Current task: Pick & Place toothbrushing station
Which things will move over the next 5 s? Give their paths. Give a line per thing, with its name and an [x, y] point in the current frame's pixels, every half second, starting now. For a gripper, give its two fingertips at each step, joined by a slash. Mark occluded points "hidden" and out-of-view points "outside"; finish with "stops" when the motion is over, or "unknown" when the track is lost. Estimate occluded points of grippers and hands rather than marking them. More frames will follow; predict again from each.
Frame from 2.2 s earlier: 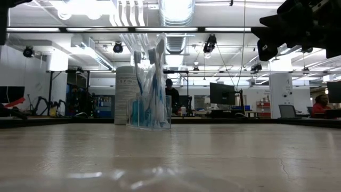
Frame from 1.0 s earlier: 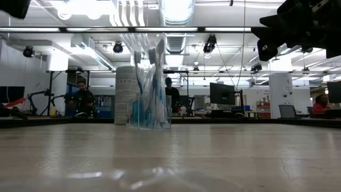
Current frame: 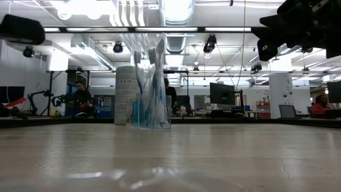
plastic-wrapped blue and white toothbrush: hidden hidden hidden hidden hidden hidden hidden hidden [1, 126] [21, 69] [33, 6]
robot's left gripper: outside outside outside outside outside outside outside outside outside outside [14, 12]/[13, 12]

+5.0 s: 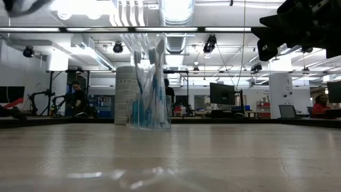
plastic-wrapped blue and white toothbrush: [33, 6] hidden [111, 23] [127, 18] [143, 14] [141, 23] [128, 41] [129, 39] [129, 39] [127, 39] [126, 37]
robot's left gripper: [14, 12]/[13, 12] outside [66, 16]/[66, 15] [89, 26]/[89, 25] [98, 22]/[98, 22] [99, 30]/[98, 30] [77, 43]/[77, 43] [79, 42]/[78, 41] [78, 42]/[78, 42] [77, 42]/[77, 42] [73, 40]/[73, 40]
robot's right gripper: [259, 21]/[251, 29] [259, 21]/[251, 29] [259, 21]/[251, 29] [259, 21]/[251, 29] [259, 21]/[251, 29] [257, 19]/[252, 31] [248, 26]/[246, 38] [249, 30]/[247, 42] [248, 4]/[244, 26] [230, 5]/[227, 30] outside/[200, 9]

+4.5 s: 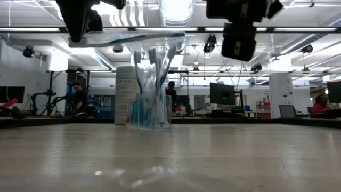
plastic-wrapped blue and white toothbrush: [127, 39] [126, 37] [125, 34] [125, 33] [125, 33] [124, 33] [125, 33] [130, 31] [139, 19] [155, 1] hidden
robot's left gripper: [77, 42]/[77, 42] [73, 40]/[73, 40] [75, 37]/[75, 36] [75, 37]/[75, 36] [76, 36]/[75, 36] [77, 36]/[77, 35] [82, 38]/[81, 33] [95, 40]/[94, 31] [121, 15]/[122, 7] outside outside
robot's right gripper: [230, 5]/[227, 30] outside/[200, 9] [191, 32]/[188, 38] [180, 24]/[178, 29] [175, 27]/[174, 31] [175, 28]/[175, 29] [175, 28]/[175, 28] [180, 34]/[180, 34] [188, 20]/[188, 20] outside outside

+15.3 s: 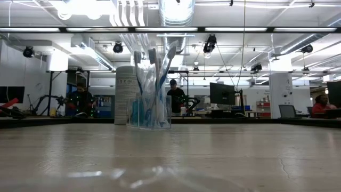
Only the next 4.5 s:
plastic-wrapped blue and white toothbrush: [177, 1] [165, 11] [155, 23] [149, 44] [153, 61] [152, 70] [151, 78] [150, 86] [154, 86] [153, 86]
robot's left gripper: outside outside [150, 2]/[150, 2] [148, 20]/[148, 20] [152, 35]/[152, 35] [150, 47]/[150, 47] [150, 64]/[150, 64] [146, 73]/[147, 73] [151, 64]/[155, 62] [145, 70]/[150, 68]

